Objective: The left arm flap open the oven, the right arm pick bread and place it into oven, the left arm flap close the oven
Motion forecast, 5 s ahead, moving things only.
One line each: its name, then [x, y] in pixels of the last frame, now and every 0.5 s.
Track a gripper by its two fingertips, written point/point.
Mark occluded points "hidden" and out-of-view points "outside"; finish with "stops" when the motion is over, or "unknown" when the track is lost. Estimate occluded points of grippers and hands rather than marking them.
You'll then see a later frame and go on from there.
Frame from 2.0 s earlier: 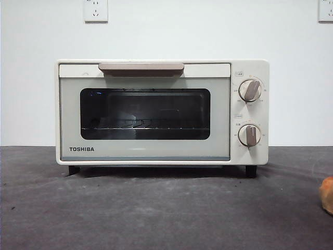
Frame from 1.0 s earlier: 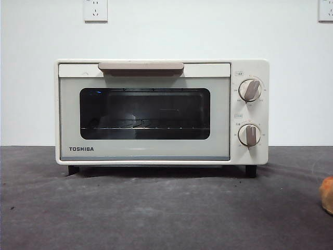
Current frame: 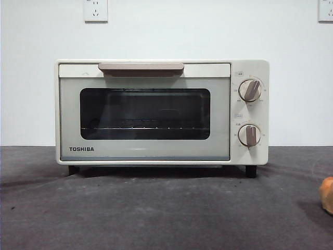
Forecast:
golden bread piece: [328, 195] [328, 195] [328, 195] [328, 195] [328, 195] [328, 195] [328, 195] [323, 119] hidden hidden hidden
left gripper: outside outside outside outside outside outside outside outside [93, 14]/[97, 9] [122, 47]/[126, 43] [133, 65]/[138, 62]
right gripper: outside outside outside outside outside [328, 140]/[332, 141] [332, 203]/[332, 198] [329, 130]/[332, 127] outside outside outside

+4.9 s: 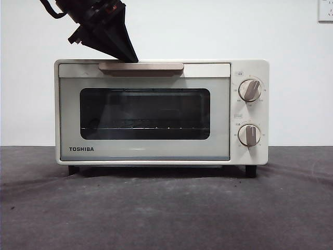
golden bread piece: hidden hidden hidden hidden hidden hidden [204, 57] [177, 105] [180, 109] [185, 112] [185, 111]
oven door with glass window: [145, 112] [144, 112] [141, 117] [138, 133] [136, 176] stops
left gripper: [133, 64]/[138, 61] [131, 70]/[136, 66] [124, 91]/[129, 87] [106, 132]/[113, 127] [89, 168]/[96, 162] [67, 55]/[74, 50] outside outside outside outside outside
right gripper: outside outside outside outside outside outside [199, 41]/[215, 55] [171, 97]/[187, 104] [172, 102]/[190, 108] [165, 102]/[193, 116] [161, 84]/[197, 110]

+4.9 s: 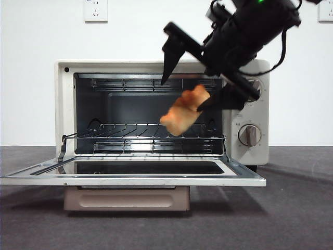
golden bread piece: [185, 110] [185, 116] [185, 117] [185, 117] [185, 117] [185, 117] [187, 112] [185, 109] [184, 112] stops
oven door with glass window: [136, 177] [136, 177] [136, 177] [136, 177] [136, 177] [137, 176] [140, 143] [142, 119] [145, 112] stops
left gripper: outside outside outside [37, 79]/[44, 73] [3, 176]/[6, 171] [3, 201]/[8, 196] [30, 173]/[36, 168] [60, 120]/[63, 116] [73, 87]/[75, 84] [71, 46]/[73, 43] [68, 10]/[70, 7]
right gripper: [161, 85]/[197, 110] [159, 81]/[196, 109] [166, 50]/[208, 87] [278, 5]/[302, 18] outside outside outside outside outside outside outside

